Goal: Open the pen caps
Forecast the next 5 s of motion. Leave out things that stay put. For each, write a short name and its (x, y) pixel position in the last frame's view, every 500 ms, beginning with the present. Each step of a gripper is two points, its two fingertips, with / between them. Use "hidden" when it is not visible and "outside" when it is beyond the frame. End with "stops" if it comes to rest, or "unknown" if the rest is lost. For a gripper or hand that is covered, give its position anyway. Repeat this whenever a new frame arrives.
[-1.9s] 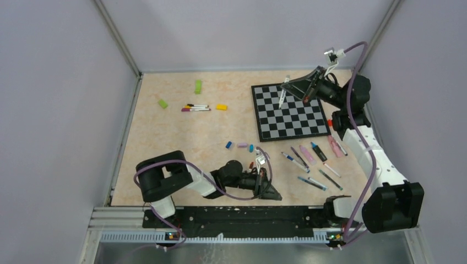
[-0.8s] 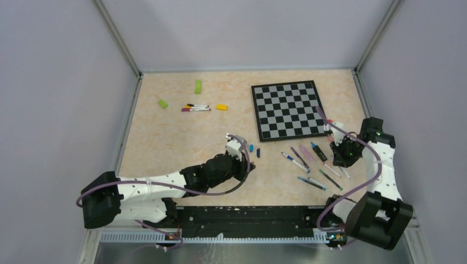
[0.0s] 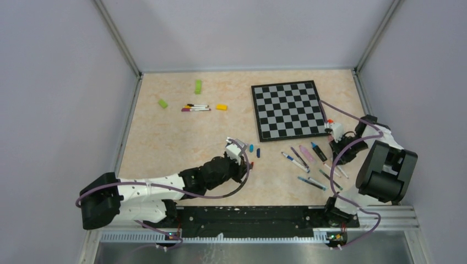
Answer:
robot's left gripper: (251, 165)/(251, 165) (253, 168)/(253, 168) (264, 167)/(264, 167) (256, 165)/(263, 168) (249, 152)/(267, 160) (204, 120)/(222, 117) (200, 98)/(209, 91) (198, 98)/(203, 93) (198, 99)/(201, 96) (197, 101)/(200, 98) (196, 103)/(199, 99)
robot's right gripper: (334, 164)/(336, 162) (333, 154)/(337, 151) (311, 141)/(315, 138) (311, 139)/(315, 135) (310, 140)/(314, 136) (309, 140)/(314, 135) (308, 143)/(313, 137) stops

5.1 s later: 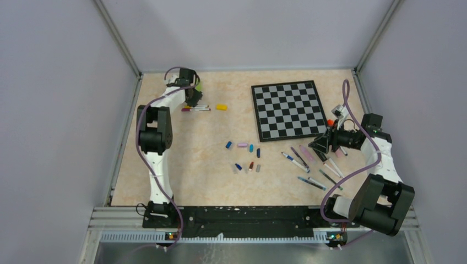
white pen with black tip: (198, 106) (197, 109) (197, 109) (196, 109) (196, 109) (196, 109) (196, 109) (195, 111) (197, 113) (200, 115) (206, 117)
black pen cap: (190, 105) (190, 106) (190, 106) (189, 106) (189, 106) hidden hidden hidden hidden hidden (209, 109)
white pen with magenta tip: (196, 110) (194, 115) (194, 115) (194, 115) (194, 115) (194, 115) (194, 116) (194, 117) stops
robot's left gripper: (197, 103)/(199, 100) (197, 106)/(199, 102) (195, 106)/(198, 103) (193, 106)/(197, 101) (194, 103)/(199, 97) (193, 108)/(198, 103) (194, 109)/(198, 105) (194, 111)/(195, 110) (196, 114)/(197, 114) (201, 116)/(201, 116) (207, 120)/(207, 120)

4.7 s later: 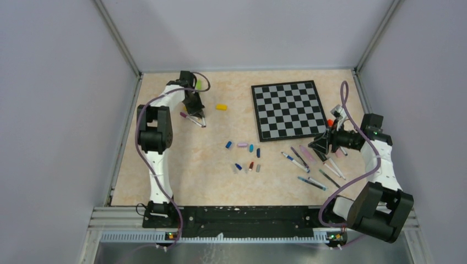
white pen with black tip: (202, 116) (210, 118) (244, 134) (265, 138) (271, 134) (275, 139) (277, 147) stops
black pen cap: hidden (209, 109) (243, 124) (263, 128) (269, 124) (273, 130) (274, 138) (274, 138) (274, 139) (273, 139) (261, 120)
robot's left gripper: (204, 117)/(204, 117) (211, 117)/(211, 117) (248, 134)/(248, 134) (267, 133)/(267, 133) (275, 131)/(275, 131) (264, 125)/(275, 133) (260, 128)/(270, 133) (269, 135)/(276, 137) (275, 137)/(278, 138) (277, 138)/(277, 138) (254, 102)/(254, 102)
robot's right gripper: (308, 144)/(313, 139) (305, 151)/(309, 144) (286, 148)/(288, 139) (273, 144)/(273, 138) (270, 140)/(270, 139) (271, 145)/(271, 144) (275, 155)/(275, 155) (275, 155)/(275, 155) (274, 155)/(274, 154) stops

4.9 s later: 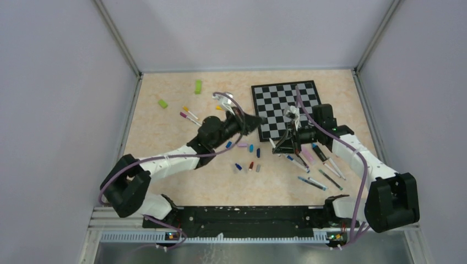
white pen with black tip: (275, 147) (290, 146) (316, 153) (337, 159) (341, 163) (339, 166) stops
black pen cap: (263, 120) (246, 120) (240, 138) (240, 153) (240, 154) (242, 155) (253, 161) hidden (263, 169) stops
robot's left gripper: (264, 117)/(264, 117) (242, 94)/(242, 94) (242, 141)/(242, 141) (242, 148)/(242, 148) (242, 150)/(242, 150) (242, 151)/(242, 151) (250, 154)/(250, 154) (271, 164)/(271, 164) (265, 167)/(266, 167) (263, 166)/(269, 167) (245, 138)/(256, 140)
robot's right gripper: (272, 151)/(272, 150) (277, 155)/(278, 155) (312, 153)/(312, 152) (342, 161)/(342, 161) (342, 164)/(343, 163) (340, 167)/(343, 165) (336, 145)/(339, 143) (310, 142)/(313, 138) stops

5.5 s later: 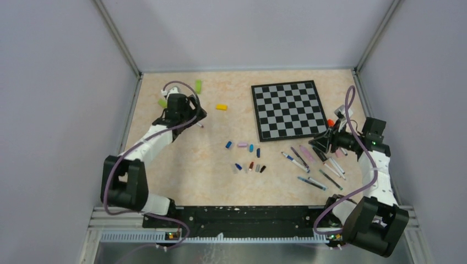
white pen with magenta tip: (192, 120) (192, 120) (192, 119) (193, 119) (193, 118) (191, 119) (186, 127) (201, 131) (234, 126) (267, 121) (270, 120)
robot's left gripper: (192, 121)/(206, 113) (189, 127)/(195, 123) (190, 124)/(195, 121) (193, 119)/(196, 116) (194, 121)/(196, 119) (193, 122)/(194, 122) (187, 129)/(188, 129) (195, 127)/(195, 127) (242, 130)/(242, 130) (269, 126)/(269, 126) (273, 126)/(273, 126)
robot's right gripper: (309, 141)/(314, 137) (310, 141)/(314, 137) (310, 141)/(314, 137) (310, 141)/(314, 137) (310, 141)/(314, 137) (310, 142)/(314, 138) (309, 142)/(314, 138) (302, 146)/(304, 140) (278, 144)/(279, 135) (271, 141)/(272, 134) (269, 139)/(269, 135)

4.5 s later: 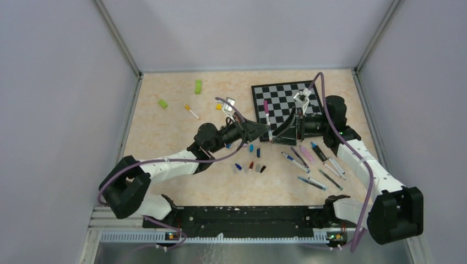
white pen with magenta tip: (269, 121) (270, 120) (270, 122) (270, 125) (271, 127) (271, 129) (271, 132) (271, 138) (272, 144) (281, 148) (312, 148)
magenta pen cap: (266, 106) (269, 106) (268, 110) (268, 113) (268, 115) (269, 117) (266, 114) (251, 95) (237, 85) (229, 129) (225, 146)
robot's left gripper: (270, 126)/(270, 126) (273, 126)/(273, 126) (266, 121)/(274, 125) (252, 112)/(261, 114) (267, 113)/(275, 111) (267, 117)/(272, 115) (271, 118)/(271, 118) (257, 96)/(257, 96) (236, 84)/(236, 84) (228, 130)/(228, 130) (226, 142)/(226, 142)
robot's right gripper: (271, 140)/(271, 134) (269, 138)/(269, 135) (269, 139)/(269, 138) (270, 145)/(270, 145) (270, 144)/(270, 144) (271, 144)/(271, 144) (271, 144)/(271, 144) (270, 145)/(271, 145) (275, 153)/(275, 153) (288, 157)/(288, 157) (320, 157)/(320, 157)

